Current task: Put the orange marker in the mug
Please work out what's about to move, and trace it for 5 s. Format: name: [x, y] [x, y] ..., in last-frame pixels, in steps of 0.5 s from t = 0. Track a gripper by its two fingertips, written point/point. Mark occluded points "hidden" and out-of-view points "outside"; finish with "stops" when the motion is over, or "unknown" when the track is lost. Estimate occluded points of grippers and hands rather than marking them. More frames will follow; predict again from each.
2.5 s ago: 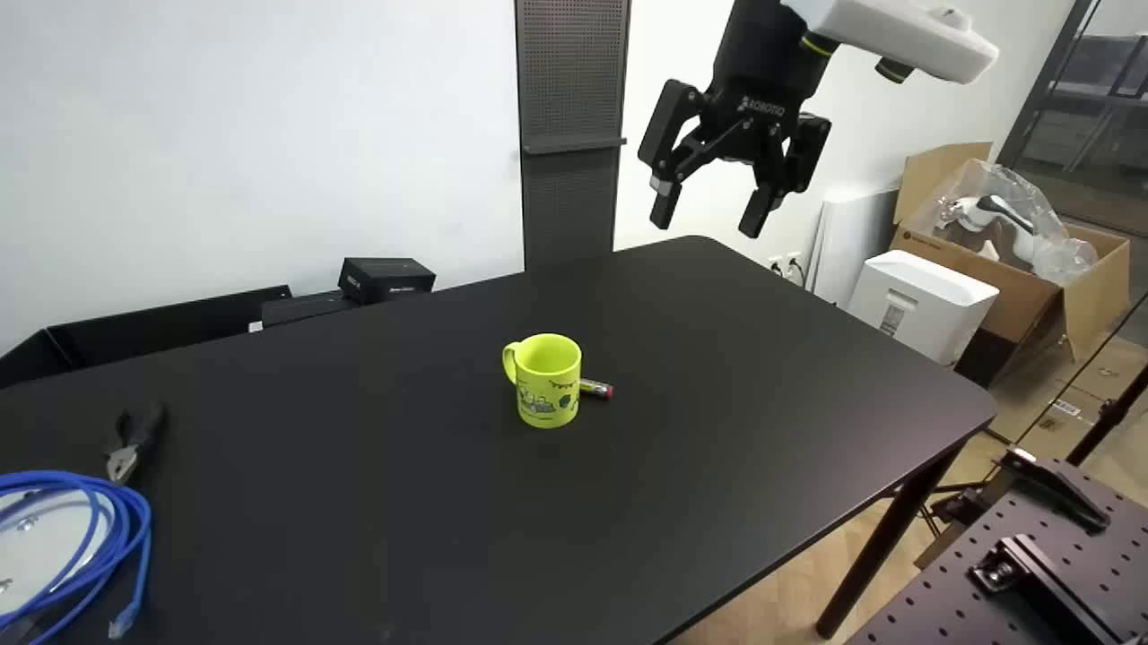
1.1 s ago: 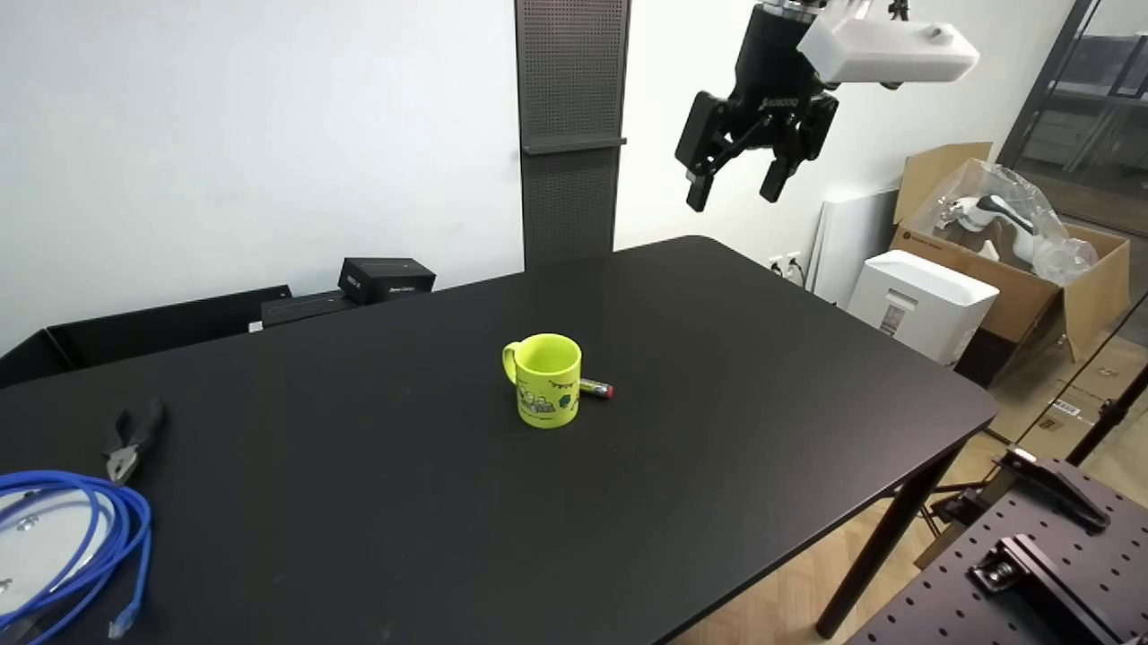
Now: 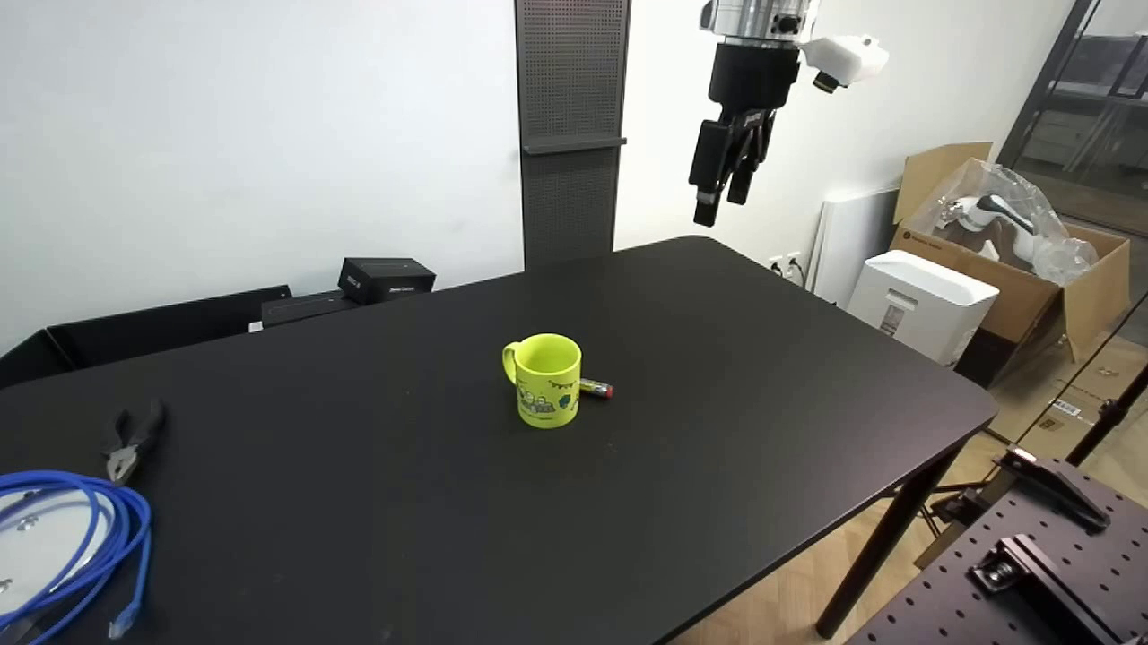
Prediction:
gripper: [734, 202]/[704, 222] [683, 228]/[660, 263] [643, 249]/[608, 280] [644, 279]/[619, 314] [627, 328]/[623, 366] [636, 331]/[637, 370] [644, 325]/[635, 367] [619, 347]/[608, 391] [605, 363]/[594, 403] [602, 377]/[596, 395] [602, 375]/[599, 384]

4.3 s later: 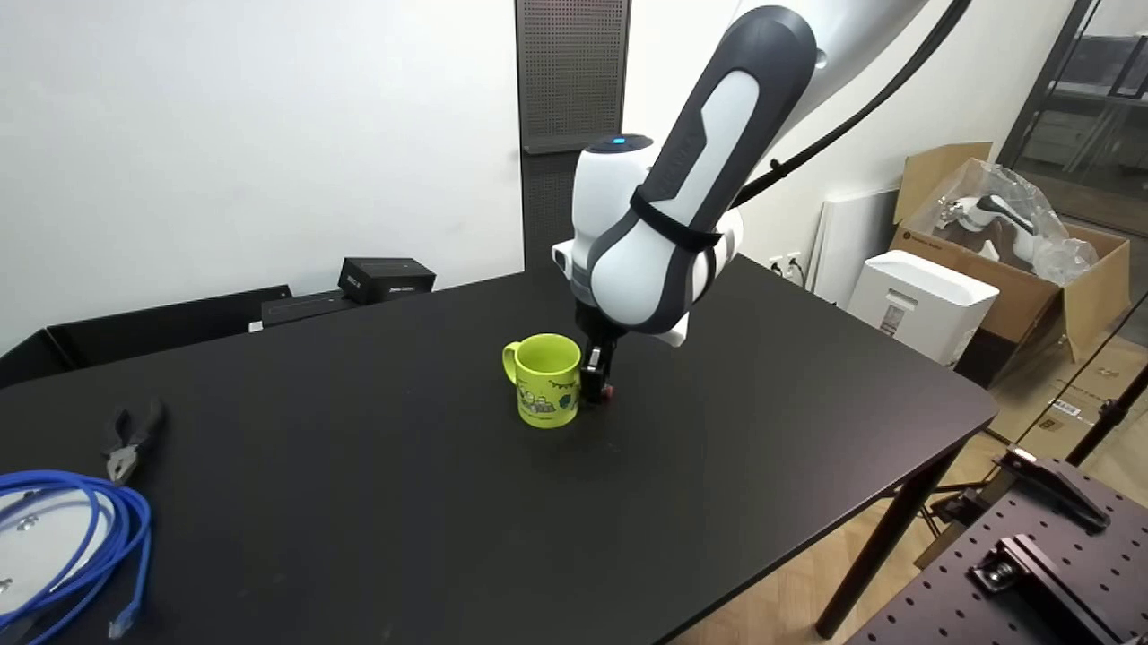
orange marker: [574, 382] [576, 374] [578, 340] [587, 314] [596, 288] [599, 303] [606, 317] [629, 322] [624, 322] [601, 325] [578, 343]
gripper: [602, 374]/[594, 400] [602, 379]/[599, 388] [607, 346]/[603, 355] [626, 285]/[623, 294] [632, 282]/[628, 292] [644, 292]/[638, 300] [633, 312]/[625, 319] [664, 316]/[656, 323] [658, 313]/[650, 319] [631, 315]/[623, 321] [611, 325]/[602, 331]

